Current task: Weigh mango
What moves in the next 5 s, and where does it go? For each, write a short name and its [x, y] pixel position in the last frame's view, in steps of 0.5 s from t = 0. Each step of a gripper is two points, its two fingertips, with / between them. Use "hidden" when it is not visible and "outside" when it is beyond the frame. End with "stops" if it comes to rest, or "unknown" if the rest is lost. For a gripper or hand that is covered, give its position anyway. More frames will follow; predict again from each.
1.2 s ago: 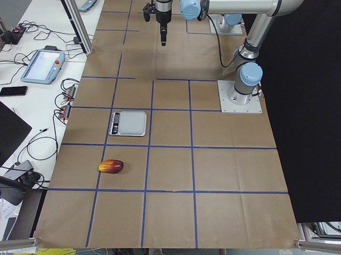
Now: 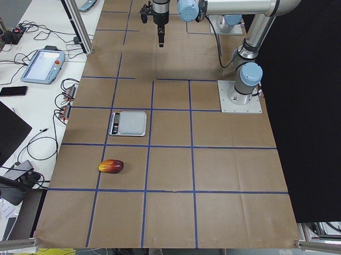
red and yellow mango: [111, 166] [111, 166] [111, 166] [111, 166] [111, 166] [111, 166] [111, 166] [111, 166] [111, 166] [111, 166] [116, 153]
black robot gripper: [161, 47]/[161, 38] [158, 54]/[158, 45] [154, 62]/[154, 53] [144, 82]/[145, 72] [134, 102]/[135, 91] [122, 126]/[124, 114] [107, 158]/[110, 145] [103, 170]/[107, 156] [102, 177]/[106, 163] [103, 175]/[107, 163] [110, 161]/[113, 150]

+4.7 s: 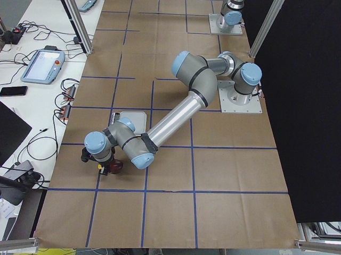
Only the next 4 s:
red and yellow mango: [111, 166] [120, 144] [130, 122] [131, 118] [129, 119] stops
black robot gripper: [104, 174]/[107, 163] [115, 152]/[117, 141] [126, 129]/[128, 119] [127, 125]/[129, 115] [127, 120]/[128, 110] [128, 107]/[129, 97] [133, 93]/[133, 83] [150, 69]/[149, 60] [167, 45]/[166, 36]

